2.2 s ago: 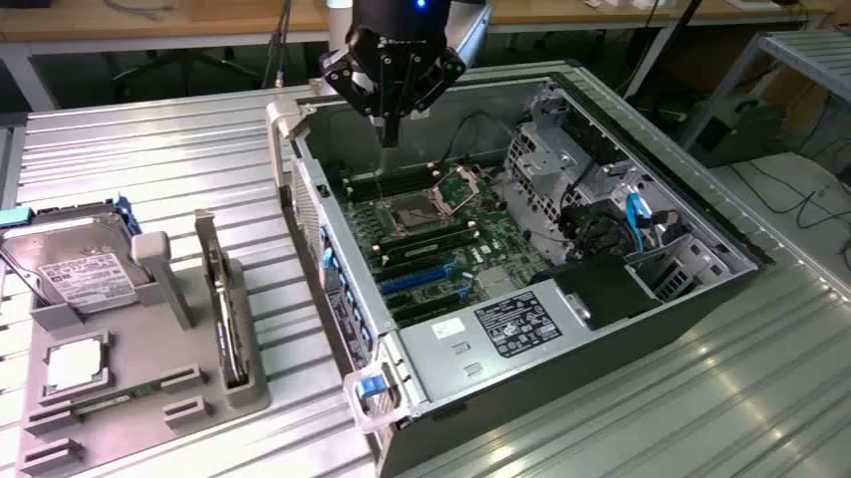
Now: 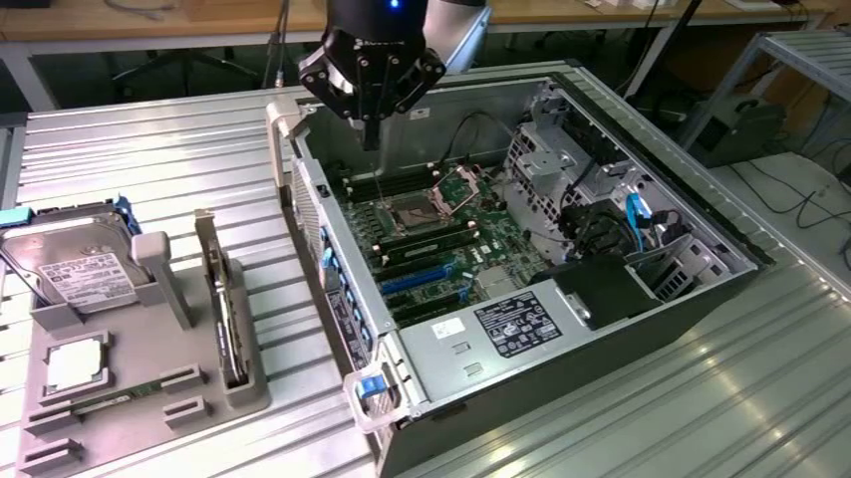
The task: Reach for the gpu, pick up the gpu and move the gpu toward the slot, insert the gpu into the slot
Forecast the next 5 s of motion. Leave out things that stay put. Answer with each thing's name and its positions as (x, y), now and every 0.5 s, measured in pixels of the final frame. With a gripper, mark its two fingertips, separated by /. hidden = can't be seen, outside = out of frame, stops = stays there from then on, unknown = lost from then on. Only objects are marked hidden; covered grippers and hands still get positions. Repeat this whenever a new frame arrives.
gripper: (370, 144)/(369, 144) (363, 145)/(362, 145) (356, 146)/(355, 146) (351, 147)/(350, 147) (346, 148)/(346, 148) (340, 148)/(340, 149) (335, 149)/(334, 149) (328, 151)/(327, 151) (322, 152)/(321, 152) (316, 153)/(315, 153) (307, 154)/(306, 154)

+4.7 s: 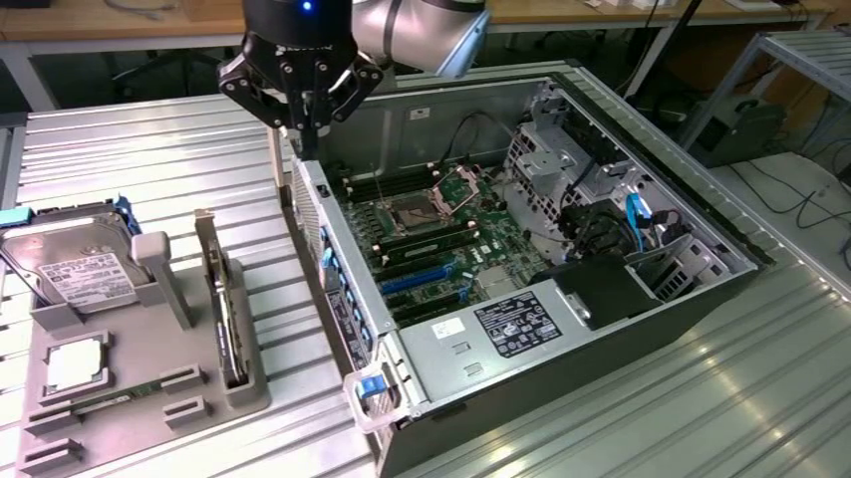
gripper: (311, 153)/(310, 153) (304, 155)/(303, 155) (296, 156)/(296, 156) (289, 157)/(288, 157) (281, 158)/(281, 158) (274, 160)/(273, 160) (267, 161)/(266, 161) (259, 162)/(258, 162) (249, 164)/(248, 164) (239, 165)/(238, 165) (233, 166)/(232, 166)

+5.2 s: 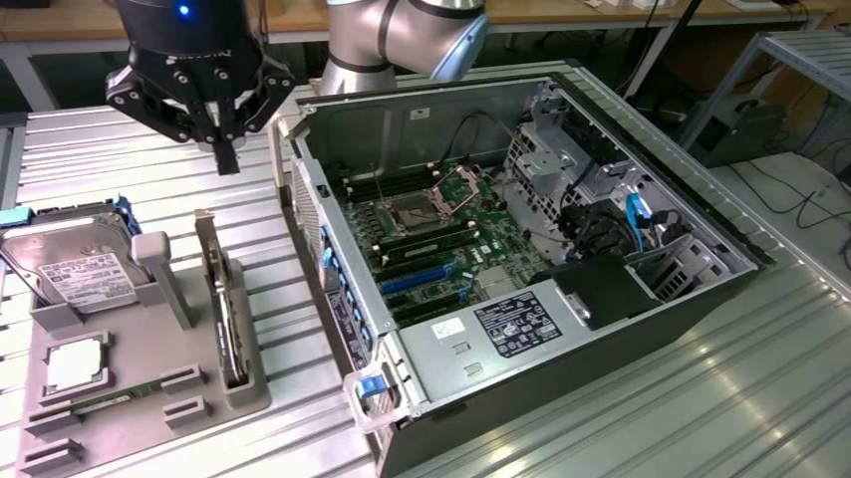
gripper: (229, 167)/(229, 167) (221, 168)/(220, 168) (213, 169)/(213, 169) (205, 171)/(204, 171) (195, 172)/(195, 173) (186, 174)/(186, 174) (177, 176)/(176, 176) (175, 176)/(174, 176) (175, 176)/(174, 176) (175, 176)/(174, 176) (183, 174)/(166, 178)

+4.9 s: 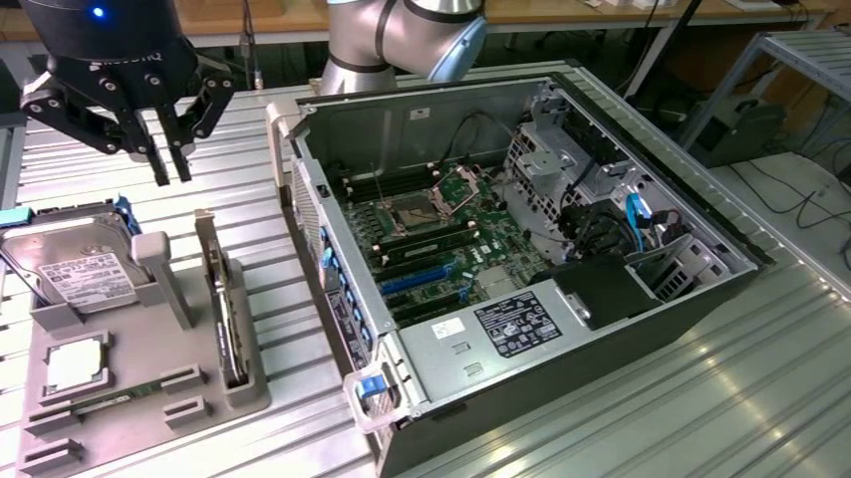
gripper: (179, 175)/(170, 177) (195, 173)/(153, 181) (197, 182)/(154, 191) (198, 190)/(156, 199) (200, 194)/(157, 202) (201, 198)/(159, 206) (203, 204)/(162, 213) (206, 213)/(164, 222) (208, 221)/(167, 230) (210, 226)/(169, 236) (212, 230)/(171, 239)

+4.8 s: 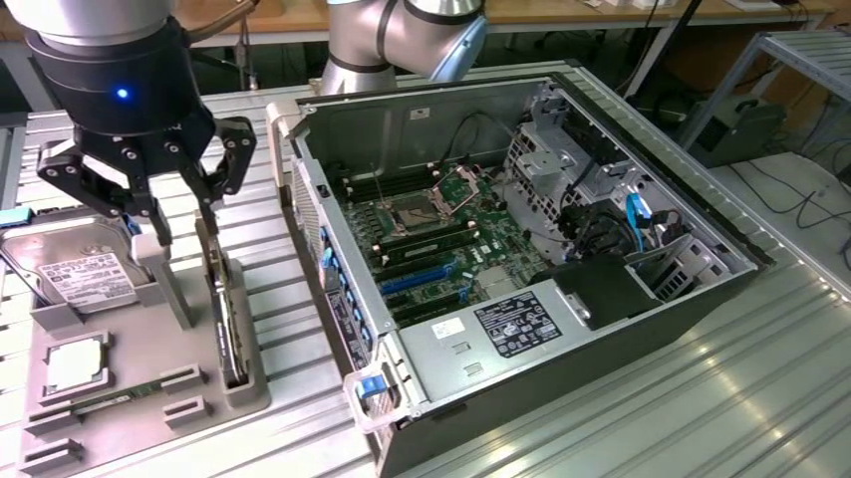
gripper: (211, 228)/(170, 238) (212, 232)/(172, 241) (214, 236)/(174, 246) (219, 240)/(170, 251) (220, 242)/(171, 254) (222, 247)/(173, 259) (222, 249)/(174, 260) (223, 250)/(176, 261) (224, 253)/(177, 264) (225, 257)/(179, 269) (227, 262)/(181, 274)

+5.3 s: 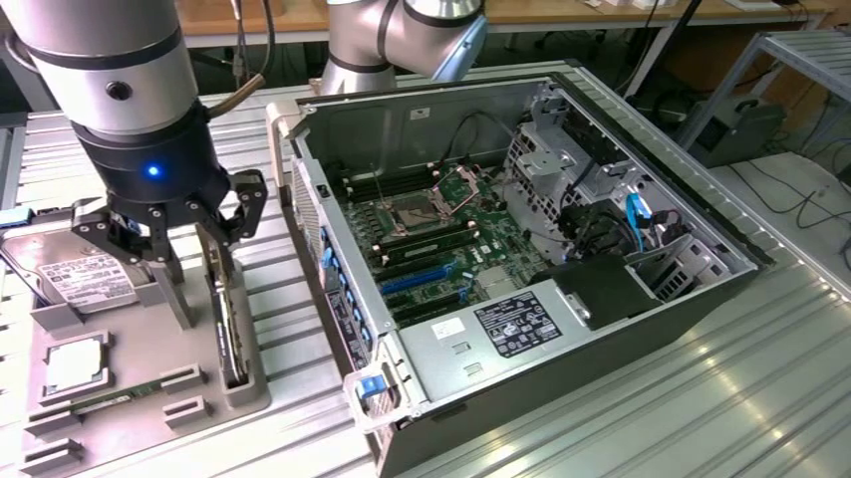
gripper: (228, 266)/(183, 277) (229, 270)/(184, 282) (231, 275)/(186, 287) (233, 283)/(189, 294) (234, 287)/(191, 299) (236, 291)/(192, 303) (237, 295)/(194, 307) (238, 298)/(195, 310) (239, 302)/(197, 314) (240, 305)/(198, 317) (241, 308)/(200, 320)

